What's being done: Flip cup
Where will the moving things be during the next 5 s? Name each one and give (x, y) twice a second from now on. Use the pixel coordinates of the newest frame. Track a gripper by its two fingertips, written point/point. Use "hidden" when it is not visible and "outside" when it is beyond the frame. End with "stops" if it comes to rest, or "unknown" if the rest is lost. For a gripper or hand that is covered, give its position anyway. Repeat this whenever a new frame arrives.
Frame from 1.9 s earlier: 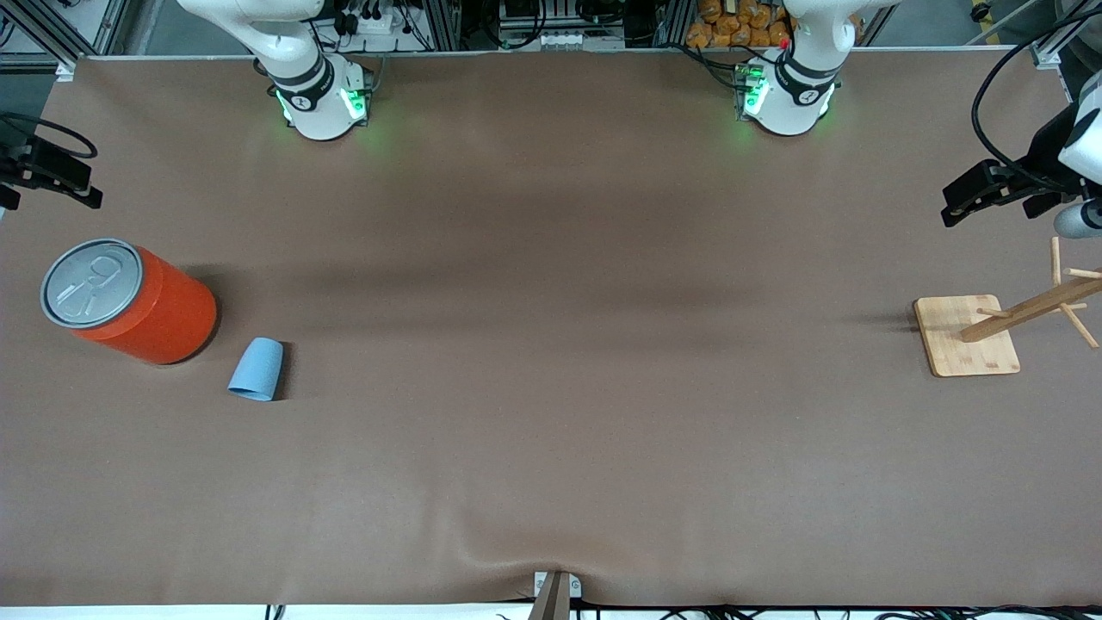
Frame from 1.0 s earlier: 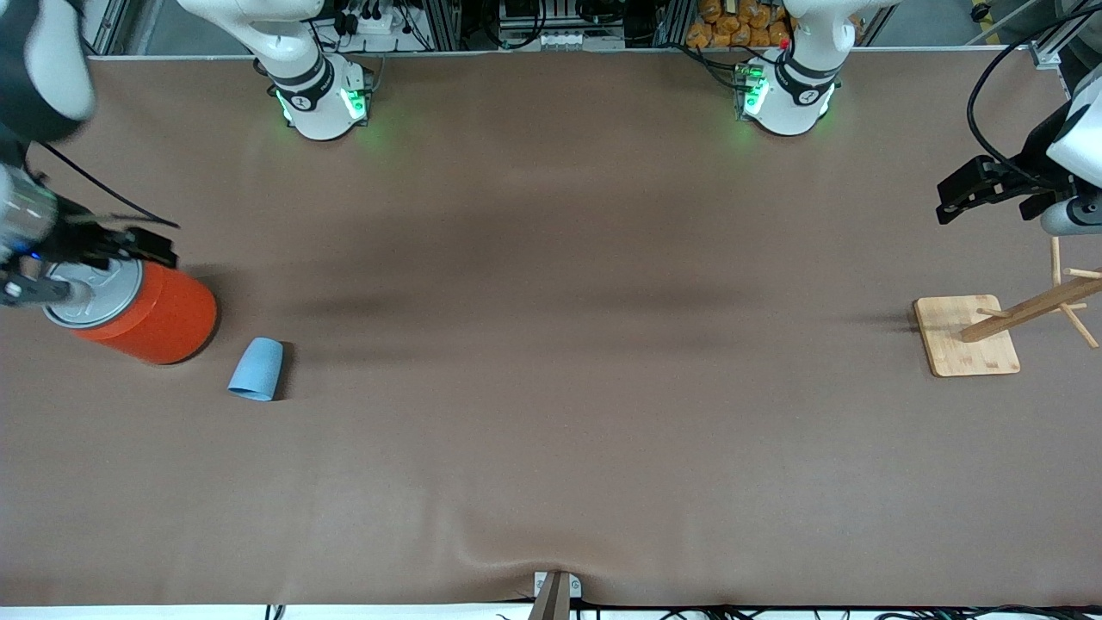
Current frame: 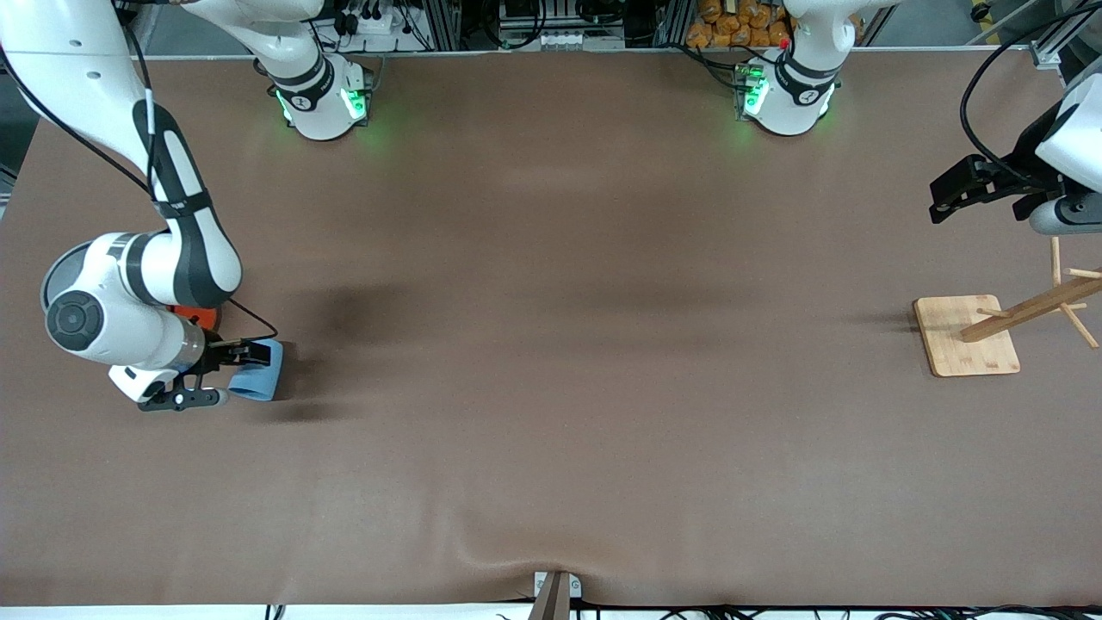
light blue cup: (257, 369) (257, 371) (262, 374) (294, 375) (376, 374) (465, 344) (506, 337) (526, 341) stops
robot's left gripper: (936, 218)/(1012, 214) (936, 218)/(1012, 214) (937, 219)/(1013, 214) (939, 219)/(1015, 214) (940, 219)/(1015, 214) (916, 231)/(986, 229) (892, 259)/(954, 258) (876, 265)/(931, 264) (842, 265)/(883, 262) (791, 287)/(821, 280) (728, 313)/(755, 303)
robot's right gripper: (217, 366)/(264, 362) (233, 370)/(278, 364) (241, 370)/(278, 365) (251, 376)/(288, 365) (346, 377)/(375, 348) (478, 338)/(492, 302) (496, 358)/(497, 323) (517, 360)/(516, 318) (502, 340)/(504, 292) (363, 366)/(395, 317) (188, 339)/(240, 298)

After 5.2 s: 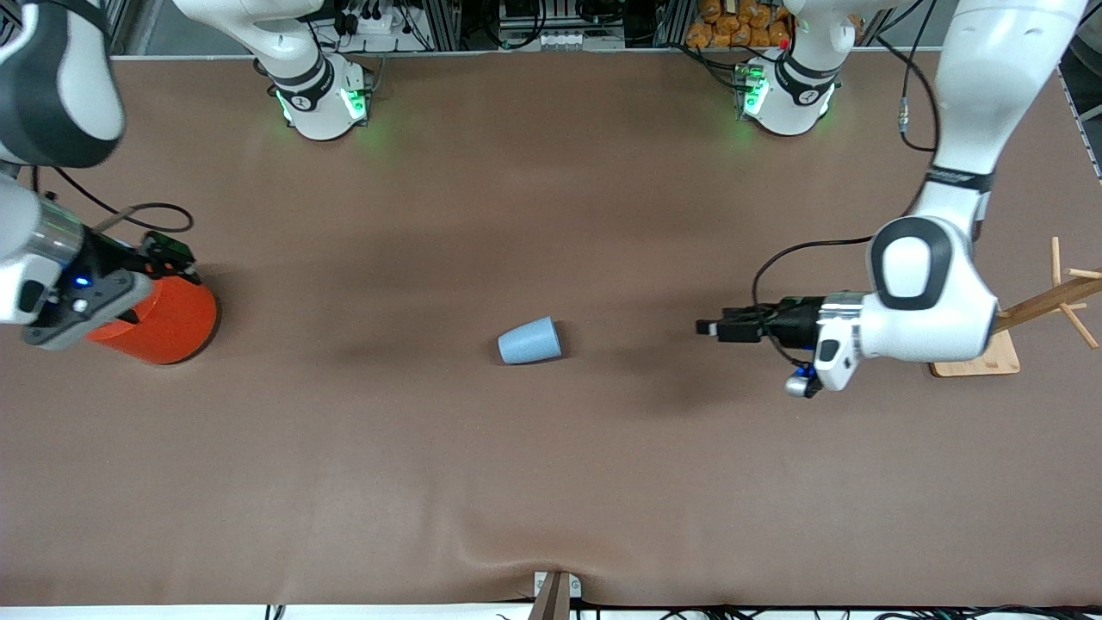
light blue cup: (530, 341) (530, 341) (530, 341) (530, 341) (530, 341) (530, 341) (529, 341) (534, 354) (638, 382) (744, 411) (835, 402)
robot's left gripper: (697, 328)/(720, 315) (625, 348)/(644, 328) (593, 360)/(611, 339) (570, 361)/(588, 339) (561, 362)/(578, 340) (547, 363)/(562, 341) (534, 364)/(545, 348) (541, 370)/(543, 368) (583, 402)/(585, 401) (715, 422)/(717, 422) (855, 406)/(858, 405)
robot's right gripper: (137, 316)/(194, 281) (100, 236)/(160, 229) (73, 219)/(140, 220) (47, 191)/(120, 194) (50, 198)/(119, 199) (39, 194)/(115, 194) (13, 204)/(92, 201) (23, 196)/(97, 196) stops

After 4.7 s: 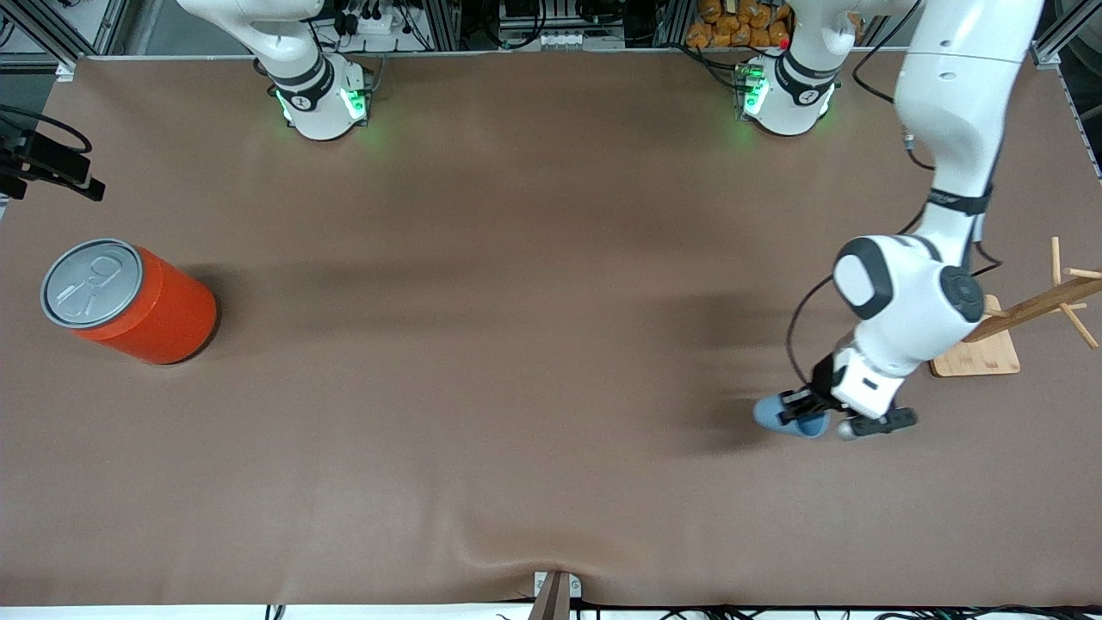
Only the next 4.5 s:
light blue cup: (790, 415) (868, 392) (855, 378) (844, 368) stops
robot's left gripper: (783, 420)/(786, 419) (863, 396)/(866, 395) (843, 383)/(846, 382) (827, 377)/(832, 376) (824, 372)/(861, 361) (885, 357)/(938, 340) (934, 280)/(999, 267) (942, 261)/(1010, 250) (941, 236)/(1011, 226) (931, 219)/(1003, 211)

